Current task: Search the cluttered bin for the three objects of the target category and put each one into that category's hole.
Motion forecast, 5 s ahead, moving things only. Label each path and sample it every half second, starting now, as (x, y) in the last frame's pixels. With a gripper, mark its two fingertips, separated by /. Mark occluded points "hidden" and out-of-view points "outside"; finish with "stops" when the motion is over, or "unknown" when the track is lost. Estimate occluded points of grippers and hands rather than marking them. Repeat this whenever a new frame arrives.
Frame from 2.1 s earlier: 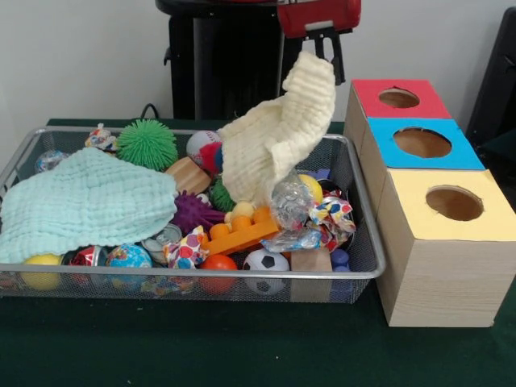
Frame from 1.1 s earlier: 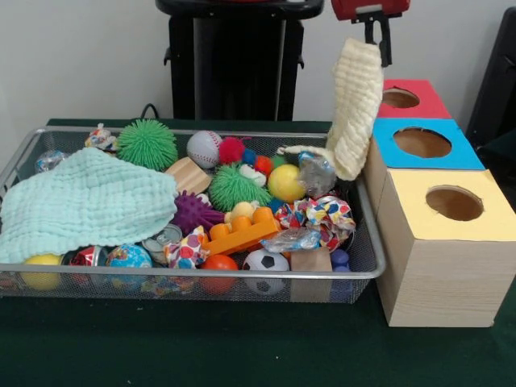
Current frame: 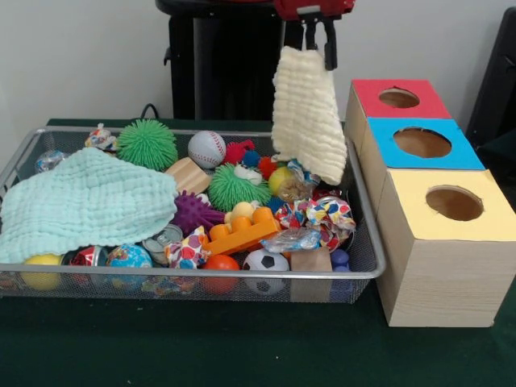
cream cloth: (307, 117) (307, 154) (300, 154) stops
gripper: (321, 69)/(321, 69) (350, 62)/(323, 62) (323, 60)/(297, 60) (276, 58)/(250, 55) (232, 63)/(203, 58) (172, 82)/(143, 75) (137, 110)/(108, 103) (125, 150)/(95, 143) (128, 188)/(98, 182) (126, 223)/(96, 219) (128, 237)/(97, 234)

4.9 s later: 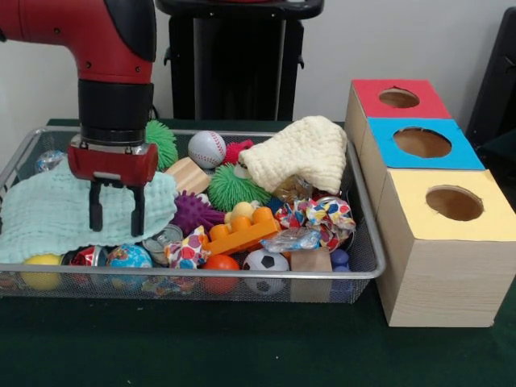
gripper: (127, 236)/(97, 232) (130, 247)/(100, 244) (140, 244)/(110, 240) (134, 240)/(104, 236) (132, 244)/(101, 240) (115, 244)/(115, 244) (108, 244)/(108, 244) (107, 185)/(107, 185) (109, 149)/(109, 149) (141, 145)/(112, 142) (145, 126)/(116, 123)

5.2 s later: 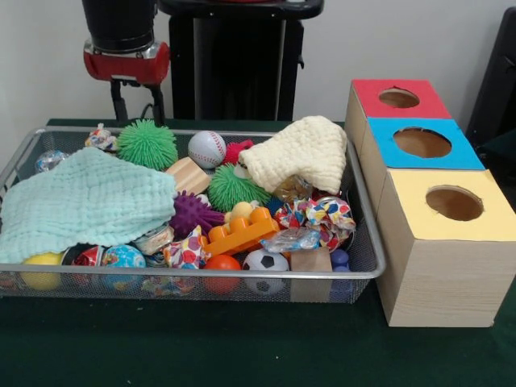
gripper: (150, 125)/(122, 123) (161, 137)/(134, 136) (160, 147)/(135, 147) (162, 155)/(137, 155) (160, 152)/(134, 151) (120, 136)/(92, 131) (91, 122)/(61, 114) (99, 129)/(70, 122) (111, 147)/(83, 142) (119, 163)/(93, 160) (133, 173)/(107, 172)

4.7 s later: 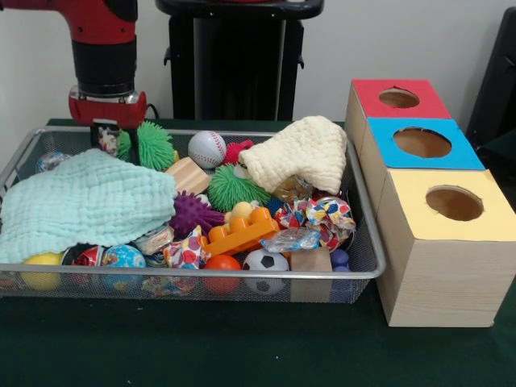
mint green cloth: (84, 206) (83, 207) (82, 208) (82, 210) (81, 212) (81, 214) (81, 215) (82, 214) (98, 199) (127, 168) (242, 138)
gripper: (125, 167)/(99, 166) (136, 177)/(110, 176) (135, 182)/(108, 182) (130, 186)/(104, 186) (133, 192)/(105, 193) (145, 197)/(117, 199) (133, 204)/(126, 204) (142, 205)/(142, 205) (123, 154)/(123, 154) (144, 72)/(144, 72) (245, 33)/(245, 33)

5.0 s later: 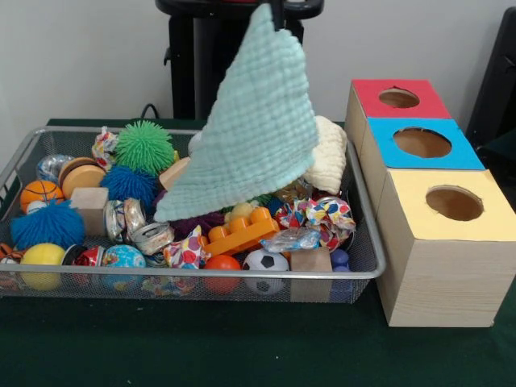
mint green cloth: (253, 135) (279, 128) (291, 129) (298, 131) (296, 135) (288, 141) (284, 164) stops
gripper: (269, 28)/(269, 28) (317, 23)/(317, 23) (324, 25)/(324, 25) (324, 26)/(324, 26) (317, 36)/(317, 36) (290, 46)/(290, 46) (293, 53)/(263, 52) (267, 53)/(237, 51) (180, 55)/(150, 54) (104, 66)/(74, 67) (34, 54)/(4, 56)

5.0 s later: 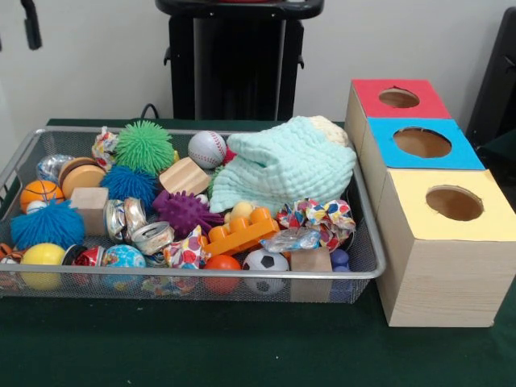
gripper: (29, 51)/outside outside (38, 153)/outside (51, 199)/(9, 204) (38, 225)/outside (36, 239)/outside (49, 240)/(14, 243) (35, 236)/(1, 239) (48, 243)/(16, 246) (66, 252)/(35, 256) (65, 260)/(33, 264)

